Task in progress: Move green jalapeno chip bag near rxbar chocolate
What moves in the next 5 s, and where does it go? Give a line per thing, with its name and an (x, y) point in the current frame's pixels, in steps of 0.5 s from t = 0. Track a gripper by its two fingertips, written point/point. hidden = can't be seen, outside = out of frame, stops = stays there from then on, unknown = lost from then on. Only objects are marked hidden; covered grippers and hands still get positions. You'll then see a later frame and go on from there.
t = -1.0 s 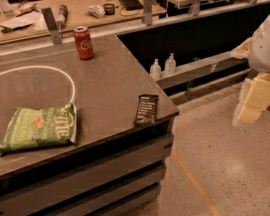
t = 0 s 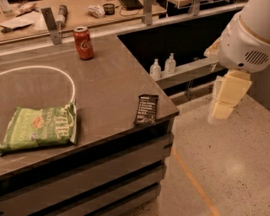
green jalapeno chip bag: (40, 127) (40, 127) (40, 127) (40, 127) (40, 127) (40, 127) (40, 127) (40, 127) (39, 127) (44, 120) (59, 103)
robot gripper: (213, 122)/(205, 54) (176, 118)/(166, 55) (138, 116)/(127, 58) (111, 119)/(100, 64) (82, 124)/(73, 71) (62, 139)/(54, 86) (51, 151)/(44, 100) (51, 148)/(45, 108) (51, 140)/(47, 121) (56, 132)/(54, 121) (72, 115)/(70, 106)

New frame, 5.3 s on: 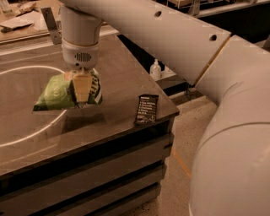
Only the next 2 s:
green jalapeno chip bag: (70, 92) (89, 80) (108, 76) (117, 84) (127, 92)
robot gripper: (82, 105)/(81, 95) (100, 93)/(98, 84) (116, 89)/(115, 81) (125, 92)/(119, 66) (134, 96)/(122, 51)

